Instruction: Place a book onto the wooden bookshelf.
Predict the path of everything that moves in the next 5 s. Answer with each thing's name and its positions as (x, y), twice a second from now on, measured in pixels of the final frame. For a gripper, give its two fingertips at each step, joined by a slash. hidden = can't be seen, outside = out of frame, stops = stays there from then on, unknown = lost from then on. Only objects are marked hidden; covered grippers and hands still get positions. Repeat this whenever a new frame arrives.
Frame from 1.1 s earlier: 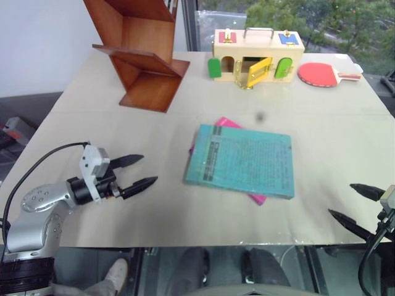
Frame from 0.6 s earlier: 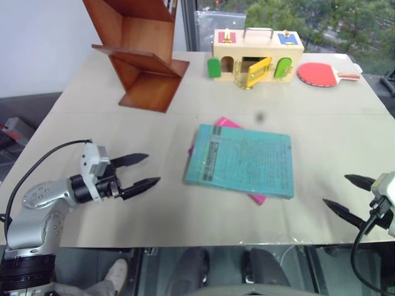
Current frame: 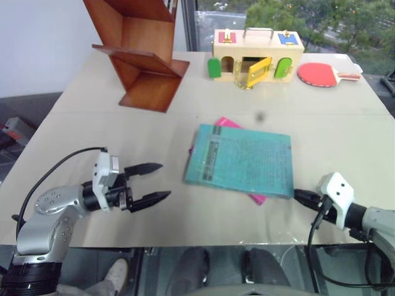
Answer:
teal book: (241, 160) (227, 155) (221, 153) (224, 153) (227, 154) (223, 121) (218, 68) (214, 15) (154, 22) (133, 33) (130, 33)
left gripper: (163, 165)/(171, 192) (171, 176)/(181, 190) (182, 180)/(191, 183) (194, 176)/(199, 170) (206, 171)/(207, 158) (205, 136)/(205, 124) (199, 80)/(199, 68) (194, 25)/(194, 12) (139, 26)/(139, 11) (130, 38)/(131, 24) (131, 44)/(131, 22)
right gripper: (294, 190)/(293, 195) (284, 192)/(281, 199) (281, 191)/(275, 202) (282, 185)/(274, 201) (283, 179)/(273, 201) (284, 166)/(273, 188) (286, 146)/(273, 168) (288, 127)/(273, 148) (293, 103)/(276, 125) (295, 64)/(271, 89) (287, 55)/(256, 94)

